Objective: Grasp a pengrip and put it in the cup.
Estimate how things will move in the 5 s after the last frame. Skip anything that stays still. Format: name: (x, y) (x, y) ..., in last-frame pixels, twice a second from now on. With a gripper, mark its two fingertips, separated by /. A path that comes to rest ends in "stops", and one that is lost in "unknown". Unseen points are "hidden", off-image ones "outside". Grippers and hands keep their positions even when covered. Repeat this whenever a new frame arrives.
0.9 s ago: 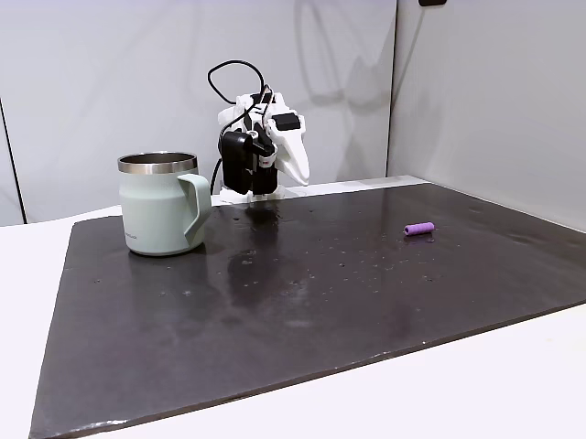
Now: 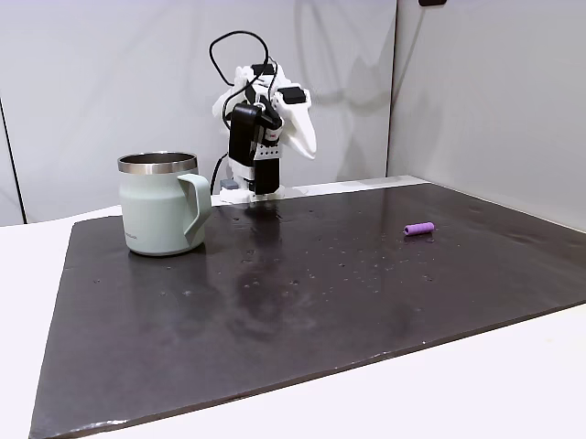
purple pen grip: (418, 229) (418, 229) (418, 229) (418, 229) (418, 228) (417, 227) (423, 180) (385, 114) (273, 78) (197, 105) hidden
white robot gripper: (314, 152)/(311, 158) (353, 122)/(348, 128) (410, 112)/(389, 127) (426, 171)/(402, 175) (437, 220)/(413, 215) (426, 226)/(413, 222) (429, 182)/(419, 179) (390, 114)/(382, 113) (274, 79)/(272, 79) (195, 106)/(201, 105) (131, 114)/(168, 126)

